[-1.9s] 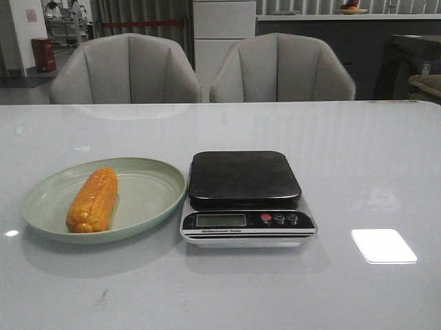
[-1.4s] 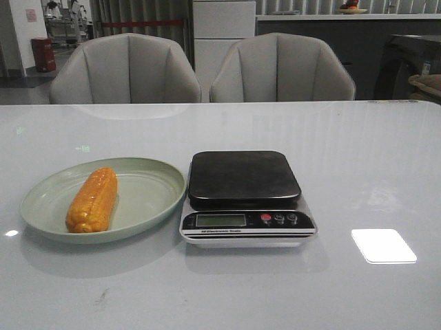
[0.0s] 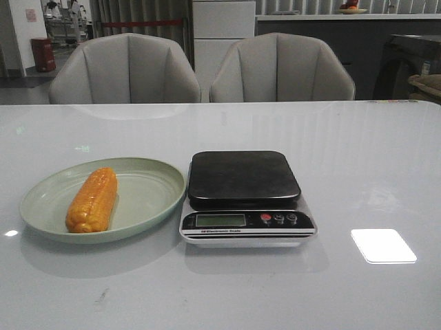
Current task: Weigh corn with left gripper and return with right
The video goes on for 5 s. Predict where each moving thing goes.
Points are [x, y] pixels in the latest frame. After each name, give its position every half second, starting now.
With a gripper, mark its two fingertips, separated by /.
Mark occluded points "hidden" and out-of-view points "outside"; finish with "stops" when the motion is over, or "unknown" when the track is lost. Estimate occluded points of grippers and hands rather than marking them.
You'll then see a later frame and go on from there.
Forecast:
orange corn cob: [93, 200] [93, 200] [93, 200] [102, 196] [115, 190] [148, 177] [222, 154] [238, 168] stops
robot's left gripper: outside outside outside/[25, 122] [46, 171]/[98, 169] [78, 220]/[123, 217] [141, 171]/[162, 169] [228, 171]/[250, 168] [230, 168]/[268, 162] [184, 86]/[228, 78] [22, 48]/[69, 38] outside

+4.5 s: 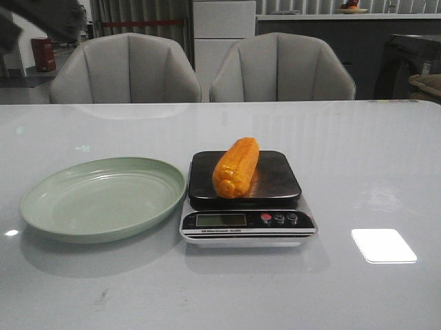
orange corn cob: [236, 168] [236, 168] [236, 168] [236, 168] [236, 168] [236, 168] [236, 168] [236, 168] [240, 168] [200, 177] [146, 190]
robot's left gripper: [21, 48]/[69, 38] outside stops
robot's right gripper: outside outside outside outside outside [388, 36]/outside [252, 95]/[305, 105] [225, 122]/[275, 129] [222, 185]/[266, 191] [159, 165]/[197, 172] [90, 203]/[138, 210]

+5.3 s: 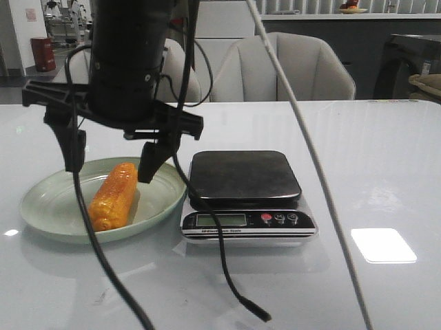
robot's right gripper: [83, 173]/[138, 183] [206, 93]/[260, 94] [297, 81]/[355, 80] [379, 28]/outside outside outside outside stops

